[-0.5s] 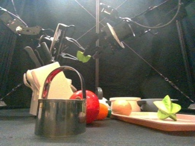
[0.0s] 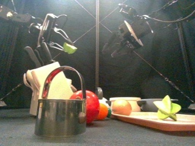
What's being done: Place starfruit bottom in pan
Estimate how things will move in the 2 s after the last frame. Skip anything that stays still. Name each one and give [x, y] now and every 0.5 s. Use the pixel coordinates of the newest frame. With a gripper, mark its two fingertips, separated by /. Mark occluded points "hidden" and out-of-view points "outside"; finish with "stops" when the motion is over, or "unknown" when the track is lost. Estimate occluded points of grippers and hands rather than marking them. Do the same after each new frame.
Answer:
robot's left gripper: [69, 52]/[73, 40] [48, 57]/[54, 52] [50, 63]/[56, 59] [49, 70]/[56, 66] [48, 71]/[56, 66]
robot's right gripper: [105, 48]/[112, 52] [105, 52]/[113, 56] [104, 57]/[112, 60] [104, 59]/[112, 61] [103, 60]/[111, 62]

